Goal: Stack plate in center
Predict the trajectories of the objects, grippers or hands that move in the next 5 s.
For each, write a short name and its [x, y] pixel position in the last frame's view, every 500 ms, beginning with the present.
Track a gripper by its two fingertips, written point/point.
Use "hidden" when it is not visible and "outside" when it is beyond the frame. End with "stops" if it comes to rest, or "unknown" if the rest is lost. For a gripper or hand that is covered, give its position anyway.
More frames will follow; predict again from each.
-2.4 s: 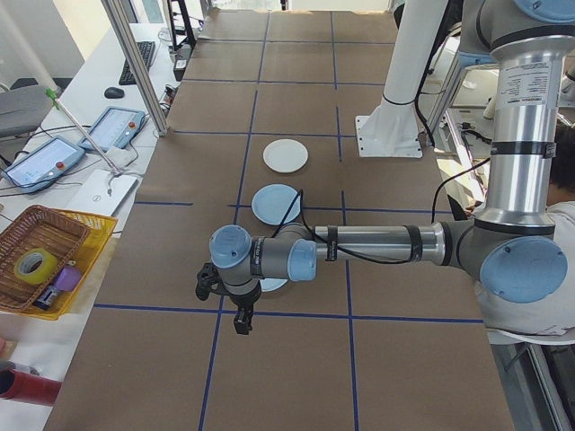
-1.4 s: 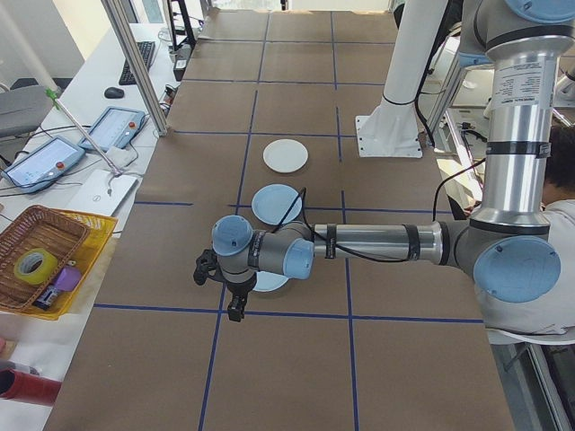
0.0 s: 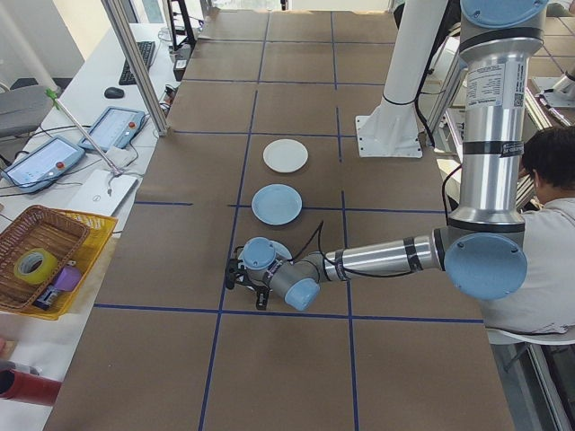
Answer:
light blue plate: [267, 267] [272, 262] [277, 258] [277, 241] [277, 221] [277, 204] stops
black robot gripper: [258, 308]/[264, 309] [262, 303]/[268, 304] [266, 299]/[272, 300] [266, 280]/[272, 281] [265, 258]/[271, 260] [264, 238]/[270, 239] [263, 225]/[270, 227] [262, 213]/[269, 215] [265, 187]/[273, 190] [270, 161]/[277, 163] [273, 163]/[281, 165]

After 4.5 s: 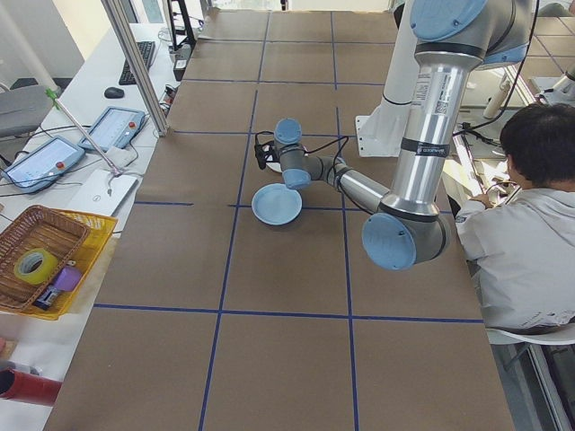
white plate: [286, 155] [286, 155] [286, 155] [286, 155] [285, 156] [282, 160] [278, 165] [276, 171] [279, 189] [280, 201] [278, 202]
black robot gripper: [270, 161]/[277, 163] [273, 163]/[281, 165] [277, 165]/[285, 166] [277, 167]/[285, 168] [276, 168]/[284, 170] [269, 171]/[278, 173] [263, 174]/[271, 177] [258, 181]/[266, 184] [261, 201]/[269, 204] [263, 221]/[271, 224] [264, 240]/[271, 242]

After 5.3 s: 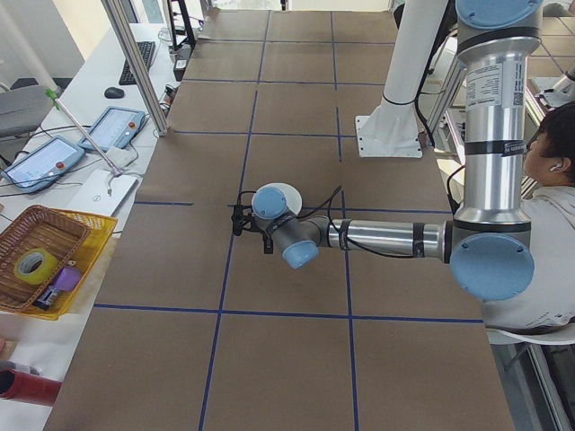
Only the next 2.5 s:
black robot gripper: [265, 252]/[271, 253] [255, 285]/[262, 286] [245, 318]/[253, 318] stops

